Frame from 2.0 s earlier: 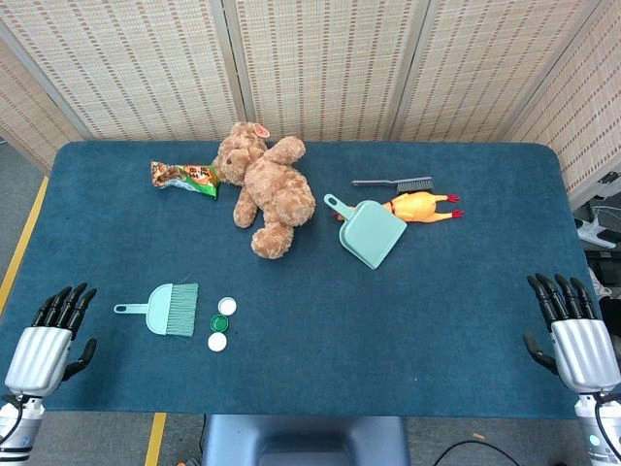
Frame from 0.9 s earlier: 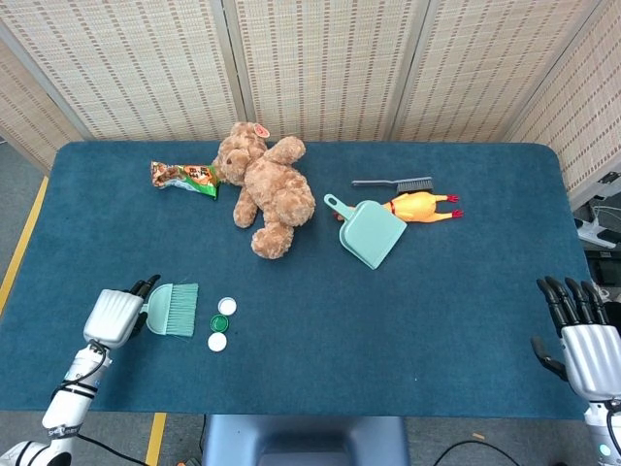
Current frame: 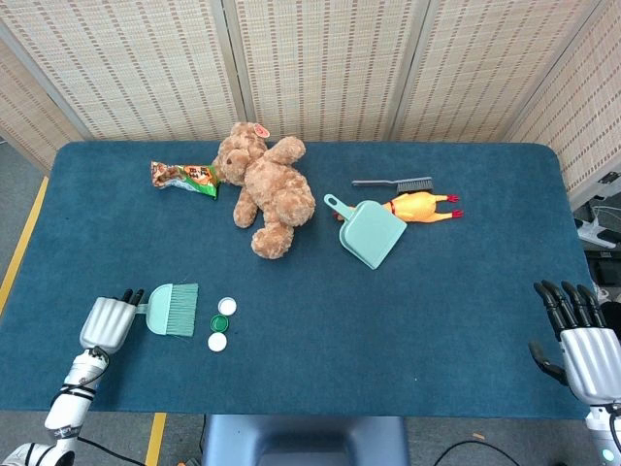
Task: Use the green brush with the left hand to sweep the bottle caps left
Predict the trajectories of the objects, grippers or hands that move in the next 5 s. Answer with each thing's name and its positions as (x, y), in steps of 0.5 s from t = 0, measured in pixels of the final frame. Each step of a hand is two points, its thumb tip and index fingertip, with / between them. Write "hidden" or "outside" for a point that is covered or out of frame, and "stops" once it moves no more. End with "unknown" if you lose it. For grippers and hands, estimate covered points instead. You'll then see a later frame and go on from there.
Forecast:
mint green hand brush: (165, 310) (165, 310) (165, 310) (165, 310) (163, 304) (168, 301) (172, 302) (200, 302) (214, 309) (219, 317) (199, 317)
left robot hand: (132, 313)/(142, 290) (128, 313)/(137, 292) (128, 313)/(137, 292) (131, 313)/(140, 295) (130, 311)/(138, 294) (130, 308)/(139, 289) (133, 306)/(142, 288) (163, 300)/(174, 285) (177, 305)/(191, 292) (181, 314)/(199, 299) (161, 313)/(180, 297)
right robot hand: (532, 344)/(536, 283) (528, 347)/(530, 286) (527, 347)/(529, 287) (525, 349)/(526, 289) (525, 349)/(526, 289) (523, 349)/(523, 290) (518, 353)/(516, 293) (510, 359)/(506, 301) (508, 365)/(502, 305) stops

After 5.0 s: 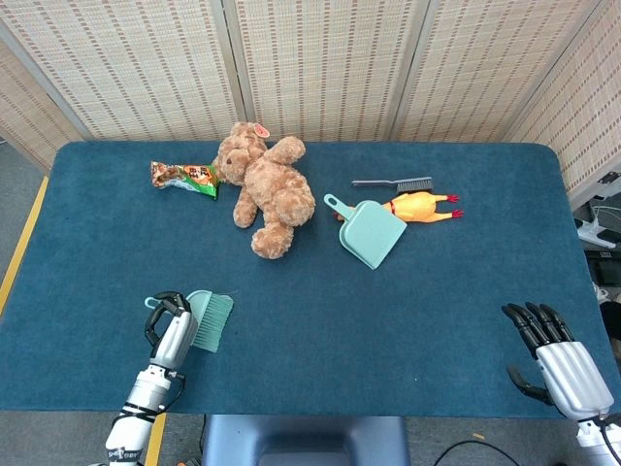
mint green hand brush: (199, 317) (177, 315) (164, 309) (147, 301) (119, 286) (128, 276) (173, 281) (212, 292) (223, 295) (218, 299) (206, 302)
white bottle cap: hidden (211, 305) (220, 306) (224, 307) (224, 307) (224, 307) (224, 307) (224, 307) hidden hidden hidden
white bottle cap: hidden hidden (177, 329) (168, 324) (142, 308) (137, 306) stops
left robot hand: (161, 313)/(180, 297) (142, 307)/(161, 292) (130, 301)/(149, 286) (114, 293)/(134, 278) (93, 282)/(114, 265) (110, 282)/(131, 264) (148, 287)/(176, 270) (184, 292)/(212, 277) (200, 297)/(227, 284) (195, 298)/(220, 285) (176, 294)/(199, 279)
right robot hand: (510, 368)/(504, 308) (512, 368)/(507, 307) (515, 367)/(511, 305) (517, 366)/(513, 304) (516, 366)/(512, 305) (515, 367)/(511, 306) (517, 368)/(513, 306) (519, 369)/(515, 307) stops

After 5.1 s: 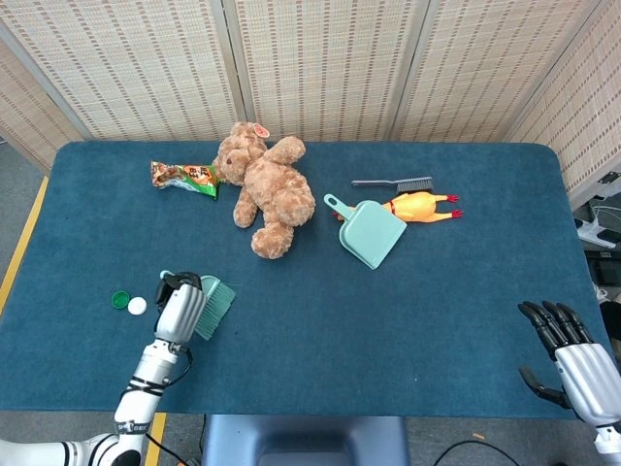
mint green hand brush: (204, 303) (186, 301) (162, 289) (134, 281) (138, 274) (187, 309) (192, 328) (180, 336) (180, 340) stops
white bottle cap: hidden (213, 307) (184, 296) (161, 289) (156, 288) stops
left robot hand: (173, 293)/(195, 278) (155, 290)/(178, 276) (136, 283)/(158, 268) (111, 279)/(132, 263) (114, 278)/(138, 261) (157, 300)/(175, 282) (151, 322)/(166, 304) (141, 329)/(151, 311) (140, 341)/(153, 317) (134, 357)/(149, 306) (85, 356)/(76, 304)
right robot hand: (522, 368)/(519, 306) (523, 367)/(521, 305) (523, 367)/(521, 305) (524, 366)/(523, 304) (524, 367)/(522, 305) (522, 369)/(519, 307) (523, 369)/(521, 306) (523, 369)/(521, 307) (522, 370)/(520, 307) (524, 369)/(523, 306) (538, 364)/(539, 301)

